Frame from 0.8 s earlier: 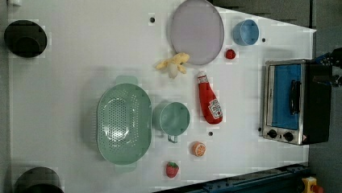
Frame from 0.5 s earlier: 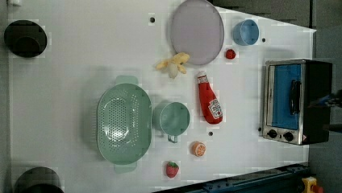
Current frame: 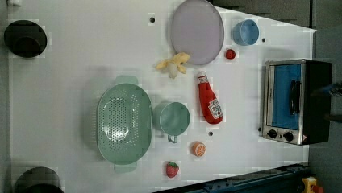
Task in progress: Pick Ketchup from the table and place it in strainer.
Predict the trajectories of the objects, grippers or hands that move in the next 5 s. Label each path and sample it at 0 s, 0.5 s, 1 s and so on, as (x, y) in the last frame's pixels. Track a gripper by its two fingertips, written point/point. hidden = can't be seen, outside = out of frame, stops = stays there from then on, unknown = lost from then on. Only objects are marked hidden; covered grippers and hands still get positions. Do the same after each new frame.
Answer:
red ketchup bottle: (210, 100) (210, 100) (210, 100) (210, 100) (210, 100) (210, 102) (214, 101) (238, 105) (220, 109) (201, 113) (173, 120)
robot gripper: (312, 93)/(324, 117) (258, 90)/(277, 100) (239, 98)/(261, 99) (224, 104)/(245, 103) (210, 108)/(230, 108) (203, 109)/(220, 107) (207, 109)/(224, 107) (231, 114)/(248, 112) (213, 120)/(231, 117) (193, 125)/(212, 122) (164, 132)/(184, 130)

